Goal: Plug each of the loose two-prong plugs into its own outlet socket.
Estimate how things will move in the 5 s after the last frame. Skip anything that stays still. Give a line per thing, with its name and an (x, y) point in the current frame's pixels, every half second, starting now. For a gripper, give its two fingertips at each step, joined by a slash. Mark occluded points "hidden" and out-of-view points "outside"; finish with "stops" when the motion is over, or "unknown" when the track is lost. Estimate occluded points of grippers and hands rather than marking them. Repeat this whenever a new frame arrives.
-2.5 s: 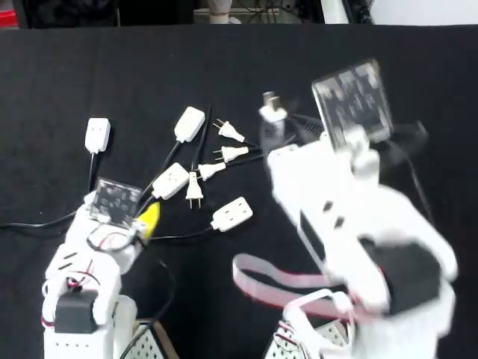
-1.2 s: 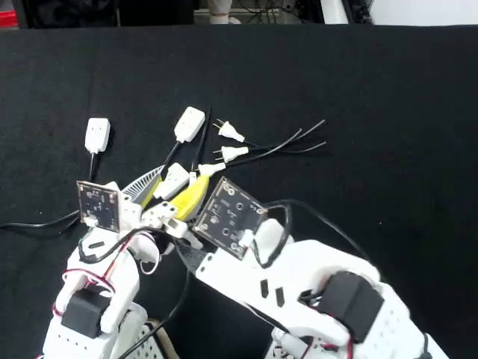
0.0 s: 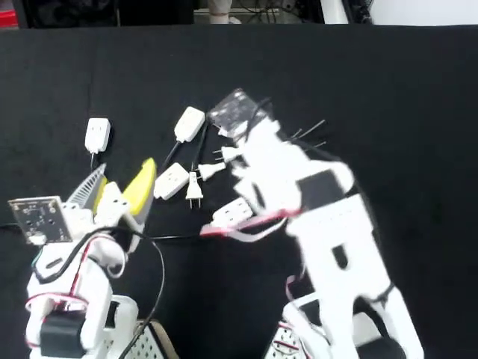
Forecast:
white two-prong plug: hidden hidden (284, 191) (284, 191) (284, 191) hidden hidden (284, 191) (282, 197) (278, 202) (275, 198)
right gripper: (243, 183)/(259, 171) (268, 183)/(282, 171) (283, 184)/(296, 174) (283, 185)/(300, 180) (282, 187)/(303, 185) (278, 188)/(301, 186) (276, 187)/(300, 184) (288, 189)/(310, 188) (291, 190)/(310, 196) (285, 191)/(302, 199) (280, 189)/(297, 196)

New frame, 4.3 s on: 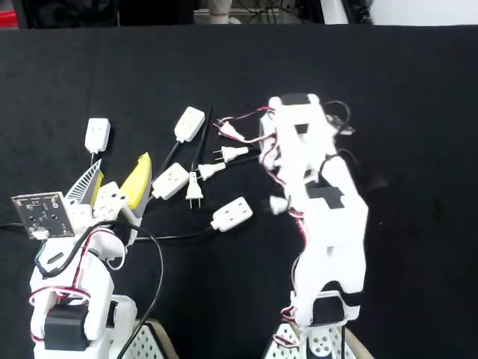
white two-prong plug: (279, 204) (276, 200) (280, 199) (289, 200) (291, 200) (293, 200) (293, 201) (293, 202) (293, 204) (294, 207) (297, 211)
right gripper: (287, 192)/(305, 200) (282, 190)/(299, 197) (281, 191)/(299, 196) (285, 194)/(305, 195) (285, 193)/(306, 195) (286, 193)/(306, 195) (286, 193)/(305, 194) (285, 194)/(302, 194) (286, 195)/(301, 196) (287, 198)/(301, 198) (290, 202)/(304, 202)

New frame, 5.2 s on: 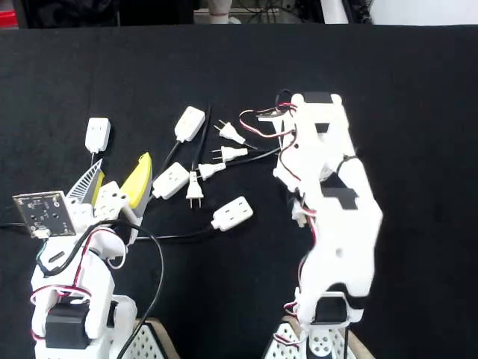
left gripper: (102, 159)/(148, 153) (103, 159)/(148, 153) (117, 163)/(162, 161) (153, 172)/(194, 181) (159, 174)/(198, 190) (156, 174)/(193, 196) (161, 173)/(196, 203) (136, 170)/(178, 181) (135, 184)/(174, 194) (136, 192)/(173, 203) (136, 192)/(173, 204)
right gripper: (291, 203)/(305, 203) (265, 198)/(279, 197) (246, 191)/(259, 187) (209, 184)/(221, 177) (197, 193)/(209, 186) (192, 207)/(203, 199) (195, 212)/(206, 205) (222, 201)/(234, 198) (273, 195)/(287, 195) (283, 198)/(296, 201) (285, 200)/(298, 203)

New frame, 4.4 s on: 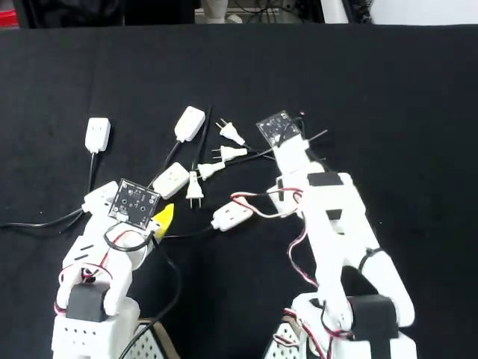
white two-prong plug: hidden hidden hidden (293, 208) (293, 212) (294, 211) (274, 207) (258, 206) (245, 205) stops
left gripper: (136, 192)/(173, 203) (136, 192)/(173, 204) (136, 192)/(173, 204) (136, 192)/(173, 204) (136, 192)/(173, 204) (136, 192)/(173, 204) (128, 204)/(164, 215) (114, 224)/(148, 233) (102, 240)/(136, 248) stops
right gripper: (282, 198)/(296, 200) (284, 199)/(298, 202) (286, 201)/(300, 204) (288, 202)/(302, 206) (289, 206)/(302, 209) (289, 204)/(302, 208) (269, 200)/(282, 205) (254, 199)/(267, 204) (241, 198)/(254, 203) stops

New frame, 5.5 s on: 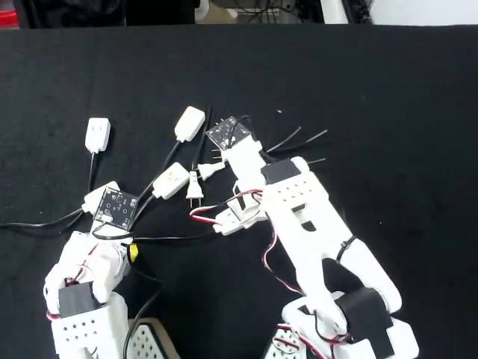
white outlet socket with black cord: (234, 219) (240, 215) (233, 225) (233, 224) (233, 224) (233, 224) (233, 223) (232, 221) (225, 220) (219, 220) hidden
left gripper: (102, 240)/(136, 248) (102, 240)/(136, 248) (102, 240)/(136, 248) (102, 240)/(136, 248) (105, 239)/(139, 248) (160, 221)/(188, 240) (206, 213)/(226, 237) (225, 212)/(241, 231) (224, 211)/(238, 226) (168, 198)/(183, 209) (75, 176)/(95, 177)
right gripper: (240, 201)/(252, 206) (249, 197)/(261, 203) (238, 206)/(251, 212) (238, 205)/(256, 212) (250, 204)/(274, 203) (318, 196)/(347, 192) (347, 196)/(378, 196) (348, 197)/(378, 200) (343, 197)/(373, 200) (329, 199)/(359, 200) (305, 203)/(335, 200)

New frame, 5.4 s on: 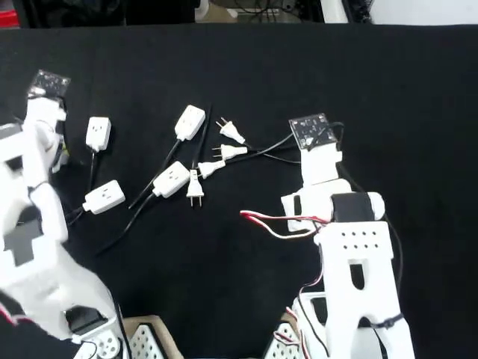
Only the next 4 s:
white outlet socket with black cord: (97, 135) (97, 135) (97, 135) (97, 135) (91, 134) (100, 132) (112, 127) (140, 155) (198, 207)
left gripper: (40, 165)/(60, 160) (49, 142)/(72, 137) (50, 123)/(86, 114) (81, 131)/(117, 126) (79, 132)/(111, 130) (89, 129)/(113, 130) (104, 120)/(127, 122) (134, 147)/(154, 154) (195, 197)/(210, 211)
right gripper: (297, 205)/(326, 200) (297, 205)/(326, 200) (297, 206)/(326, 201) (297, 206)/(326, 201) (297, 206)/(326, 201) (297, 206)/(326, 201) (297, 206)/(326, 201) (300, 205)/(330, 201) (317, 203)/(347, 202)

